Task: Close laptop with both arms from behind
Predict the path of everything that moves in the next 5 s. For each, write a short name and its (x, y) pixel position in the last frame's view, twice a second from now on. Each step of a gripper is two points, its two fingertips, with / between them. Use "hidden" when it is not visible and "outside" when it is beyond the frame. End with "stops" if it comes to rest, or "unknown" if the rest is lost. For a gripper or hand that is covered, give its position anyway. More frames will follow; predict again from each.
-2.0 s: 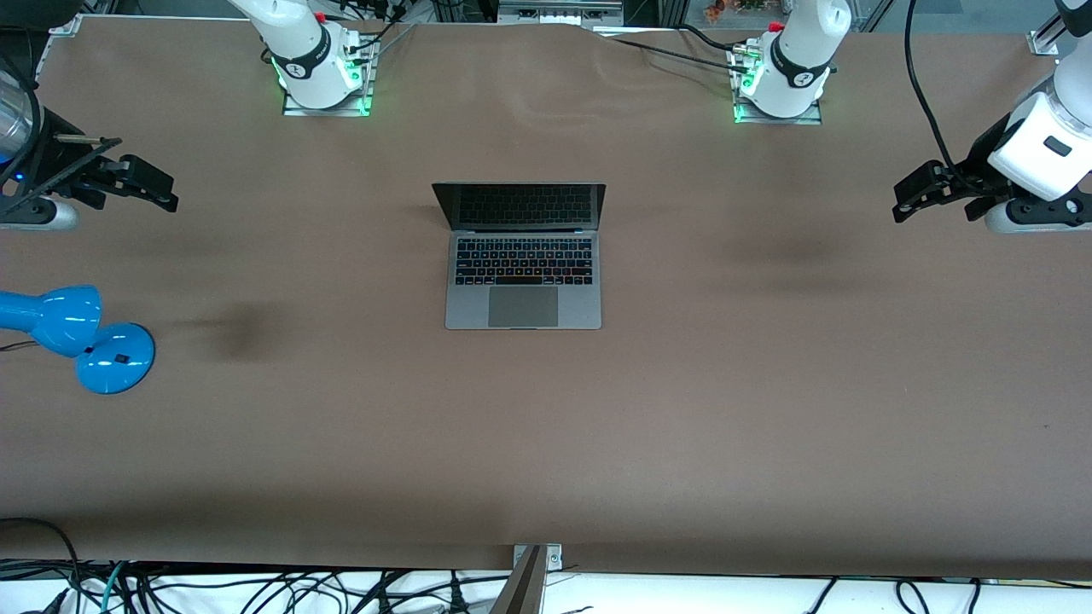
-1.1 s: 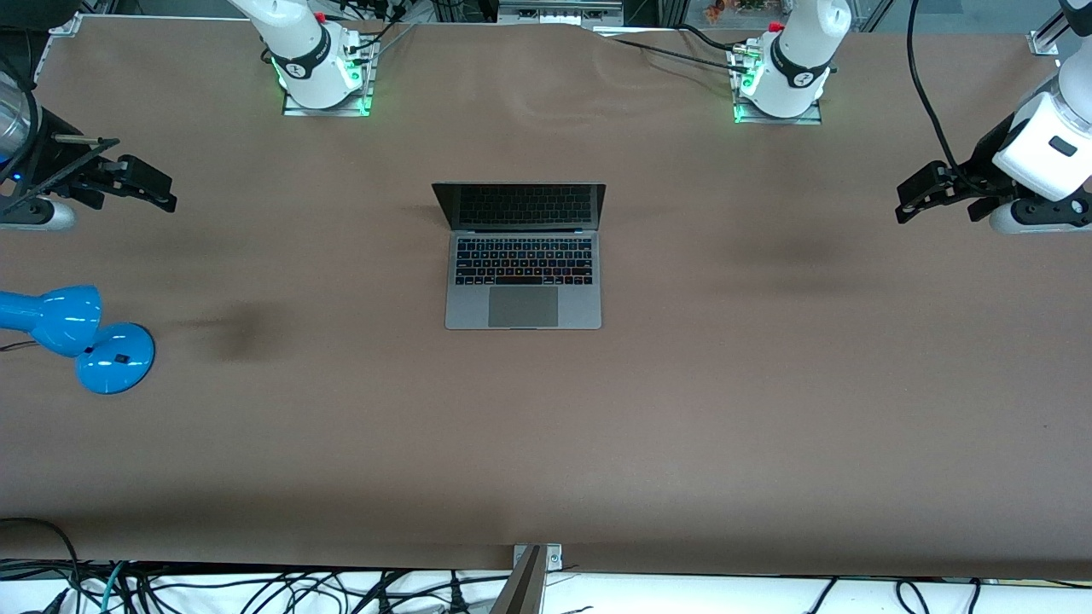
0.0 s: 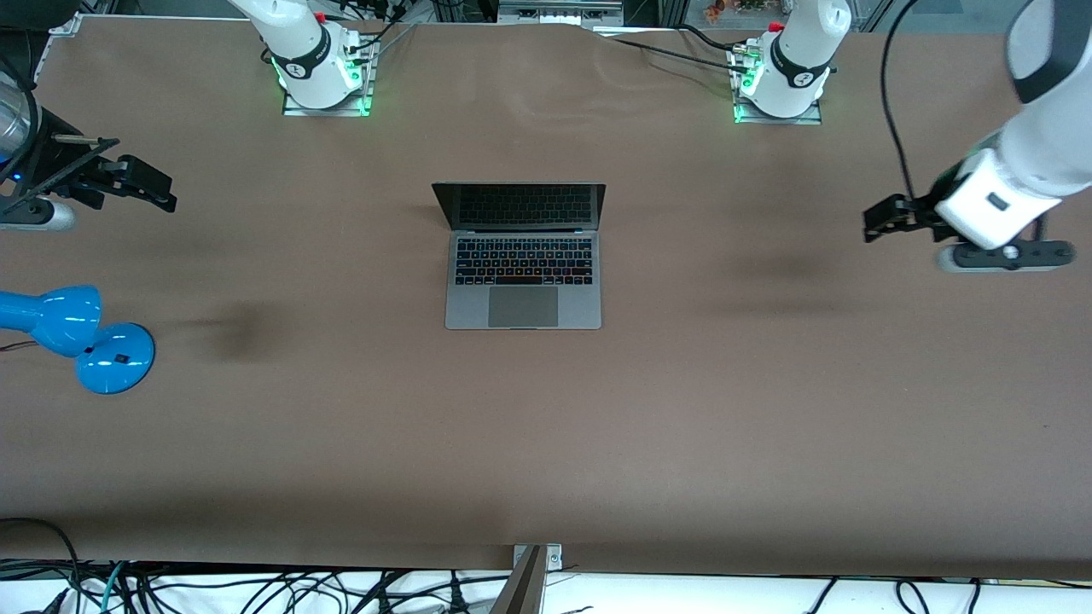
robot's left gripper: (868, 236)/(933, 234) (786, 227)/(849, 227) (736, 199)/(795, 202) (686, 159)/(746, 161) (645, 132)/(707, 130) (597, 120)/(653, 112) (582, 131)/(603, 125) (588, 144)/(588, 144) (584, 165)/(584, 165) (584, 192)/(585, 192) (585, 211)/(586, 210)
robot's right gripper: (104, 203)/(171, 206) (104, 203)/(171, 206) (104, 203)/(171, 206) (104, 203)/(171, 206) (169, 195)/(234, 191) (292, 183)/(351, 172) (383, 153)/(437, 152) (435, 131)/(455, 129) (451, 138)/(452, 138) (453, 153)/(454, 153) (455, 180)/(455, 180)

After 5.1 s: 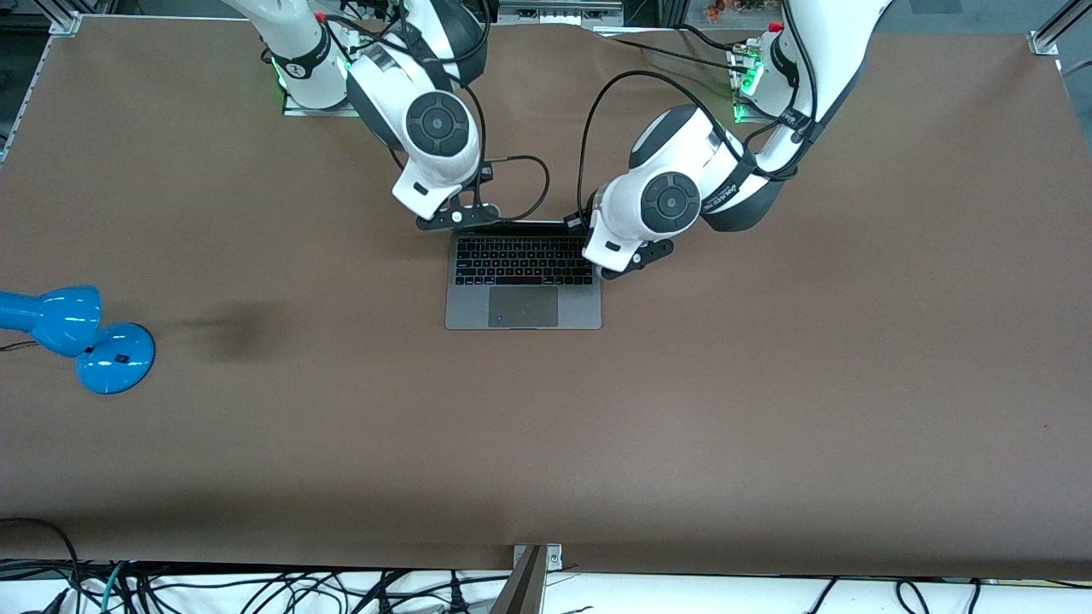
robot's left gripper: (585, 213)/(586, 213) (586, 224)/(587, 224) (587, 237)/(588, 237) (589, 252)/(589, 252) (588, 265)/(588, 265) (590, 277)/(590, 277) (591, 288)/(592, 287) (589, 291)/(591, 290) (586, 312)/(614, 297) (642, 303)/(689, 284) (735, 269)/(793, 259)
robot's right gripper: (454, 187)/(455, 187) (454, 220)/(455, 220) (459, 242)/(459, 242) (461, 263)/(461, 263) (460, 283)/(460, 283) (462, 298)/(463, 298) (467, 305)/(468, 305) (464, 315)/(468, 314) (401, 316)/(439, 318) (301, 306)/(355, 313) (213, 299)/(271, 303)

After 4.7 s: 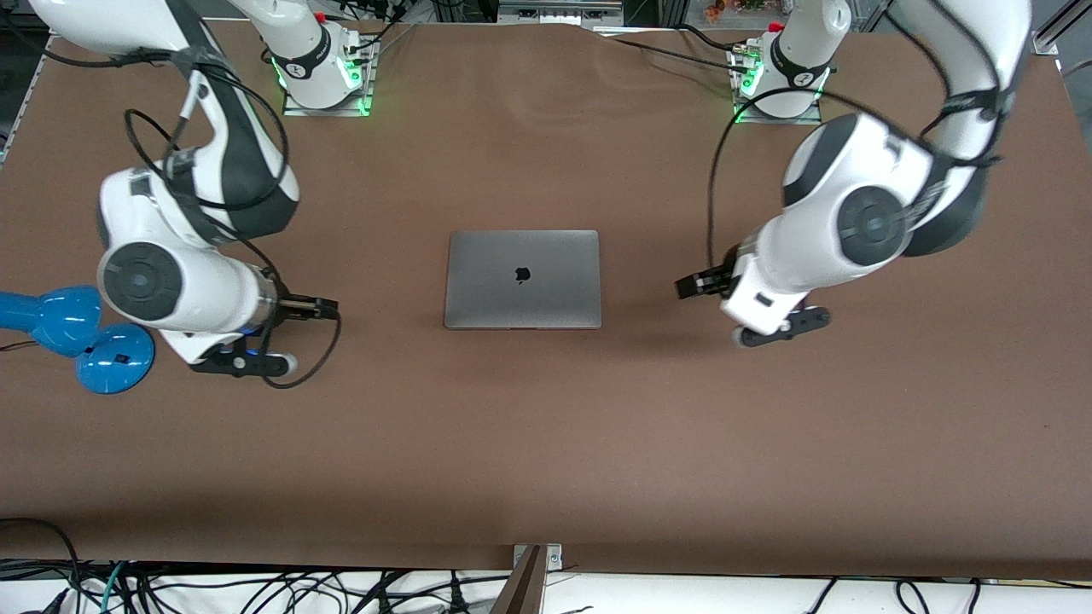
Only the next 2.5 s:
robot's left gripper: (682, 291)/(734, 277) (759, 247)/(821, 241) (871, 209)/(937, 215) (909, 202)/(977, 211) (897, 188)/(966, 201) (899, 188)/(967, 200)
robot's right gripper: (269, 308)/(325, 312) (161, 276)/(222, 281) (64, 175)/(133, 188) (76, 182)/(146, 190) (89, 201)/(157, 207) (89, 201)/(156, 208)

